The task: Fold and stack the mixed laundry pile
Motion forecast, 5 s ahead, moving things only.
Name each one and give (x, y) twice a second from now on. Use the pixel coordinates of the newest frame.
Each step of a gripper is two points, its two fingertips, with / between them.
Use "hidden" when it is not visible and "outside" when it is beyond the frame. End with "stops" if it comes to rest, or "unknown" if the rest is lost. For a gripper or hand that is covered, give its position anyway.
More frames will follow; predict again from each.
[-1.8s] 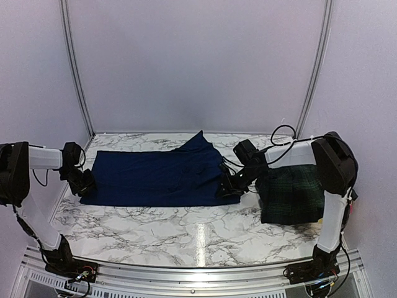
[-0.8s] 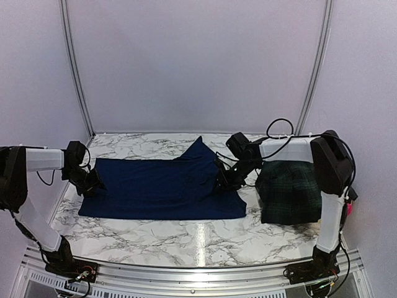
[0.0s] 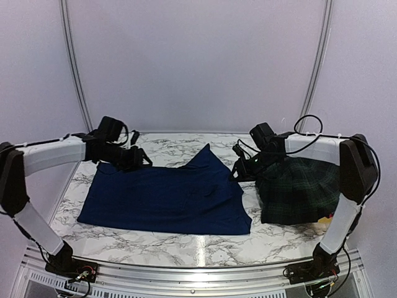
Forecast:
robot's left gripper: (143, 168)/(152, 165) (188, 180)/(195, 181) (187, 187)/(194, 188) (193, 188)/(193, 188) (182, 185)/(185, 185) (190, 152)/(199, 154) (202, 161)/(209, 163) (205, 166)/(209, 167) (206, 165)/(206, 165) (188, 151)/(188, 151) (167, 148)/(175, 146)
robot's right gripper: (228, 180)/(236, 181) (226, 180)/(233, 181) (224, 184)/(230, 184) (225, 182)/(225, 182) (224, 180)/(225, 180) (223, 178)/(226, 178) (225, 188)/(229, 189) (227, 188)/(230, 189) (228, 204)/(231, 204) (229, 208)/(231, 208) (231, 207)/(233, 207)

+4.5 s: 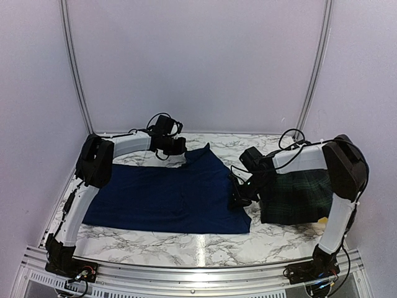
navy blue T-shirt: (169, 196) (172, 195) (175, 194) (176, 194) (176, 194) (176, 194) (176, 194) (177, 193) (177, 192) (178, 191) (179, 188)
robot's left gripper: (186, 151)/(186, 151) (165, 148)/(175, 145) (118, 142)/(135, 134) (100, 167)/(115, 160) (98, 168)/(111, 162) (98, 169)/(111, 164) (100, 171)/(110, 168) (100, 169)/(109, 166) (106, 164)/(109, 164) (109, 162)/(109, 162) (108, 153)/(108, 153)
robot's right gripper: (229, 208)/(231, 208) (232, 207)/(234, 207) (238, 191)/(244, 192) (220, 149)/(227, 150) (220, 157)/(227, 157) (218, 157)/(224, 156) (220, 156)/(220, 156) (224, 155)/(224, 155) (224, 155)/(224, 155) (224, 155)/(224, 155) (229, 148)/(229, 148)

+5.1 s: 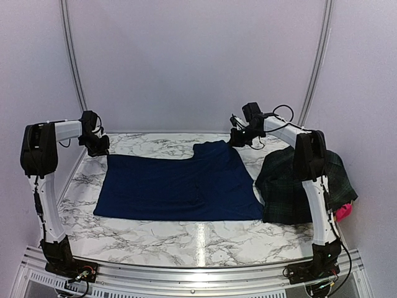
navy blue T-shirt: (179, 187) (179, 187) (179, 192) (180, 194) (179, 194) (181, 195) (178, 196) (179, 199) (178, 196) stops
robot's left gripper: (108, 153)/(108, 153) (105, 153)/(105, 153) (102, 164)/(102, 164) (104, 177)/(104, 177) (102, 162)/(102, 162) (103, 176)/(103, 176) (101, 167)/(101, 167) (102, 183)/(102, 183) (99, 182)/(99, 182) (95, 168)/(105, 164) (108, 160)/(118, 156)
robot's right gripper: (230, 145)/(230, 145) (234, 150)/(234, 150) (238, 162)/(238, 162) (238, 179)/(238, 179) (239, 170)/(239, 170) (239, 180)/(239, 180) (242, 181)/(242, 181) (243, 191)/(243, 191) (239, 187)/(239, 187) (240, 176)/(247, 176) (235, 165)/(242, 166)

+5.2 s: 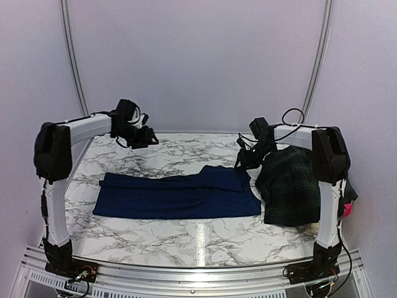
robot's left gripper: (148, 146)/(158, 143) (191, 161)/(200, 159) (201, 167)/(208, 165) (205, 168)/(210, 167) (206, 168)/(210, 167) (205, 168)/(209, 166) (205, 167)/(209, 166) (206, 167)/(206, 167) (203, 166)/(203, 166) (202, 172)/(202, 172) (199, 200)/(202, 203)
robot's right gripper: (236, 168)/(243, 169) (240, 171)/(245, 171) (239, 168)/(243, 169) (239, 167)/(241, 167) (240, 165)/(244, 165) (240, 164)/(243, 165) (239, 169)/(242, 169) (240, 166)/(240, 166) (241, 167)/(241, 167) (241, 180)/(242, 180) (245, 205)/(247, 205)

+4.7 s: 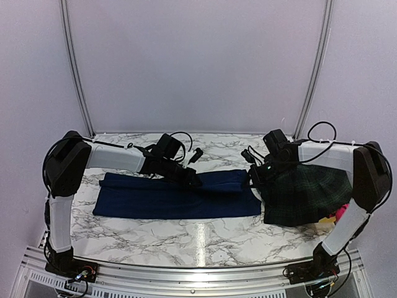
robot's left gripper: (201, 184)/(201, 184) (191, 195)/(198, 203) (125, 159)/(136, 156) (103, 173)/(114, 168) (111, 173)/(112, 172) (99, 174)/(99, 174) (100, 160)/(109, 156) (184, 187)/(192, 190) (199, 198)/(207, 204) (199, 199)/(207, 205) (201, 203)/(204, 206)
robot's right gripper: (242, 186)/(242, 186) (244, 203)/(250, 202) (229, 170)/(235, 170) (222, 174)/(229, 174) (226, 178)/(233, 177) (228, 176)/(234, 176) (229, 166)/(237, 166) (237, 196)/(243, 196) (237, 201)/(243, 201) (234, 205)/(239, 206) (236, 205)/(236, 205)

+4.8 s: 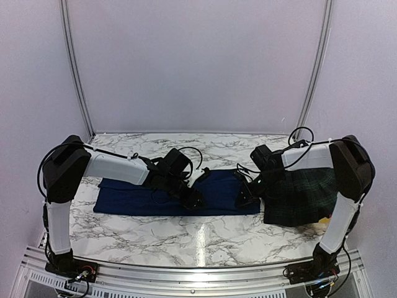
robot's left gripper: (199, 202)/(206, 207) (203, 205)/(203, 205) (204, 204)/(204, 204) (193, 183)/(199, 185) (137, 166)/(156, 165) (99, 181)/(111, 173) (103, 184)/(110, 180) (102, 188)/(110, 184) (100, 187)/(108, 183) (99, 190)/(106, 186) (103, 181)/(103, 181)
robot's right gripper: (235, 205)/(237, 205) (237, 200)/(237, 200) (241, 203)/(241, 203) (233, 184)/(234, 184) (226, 177)/(233, 176) (187, 179)/(191, 177) (181, 191)/(184, 189) (183, 192)/(186, 190) (184, 193)/(187, 191) (187, 191)/(188, 191) (187, 188)/(187, 188)

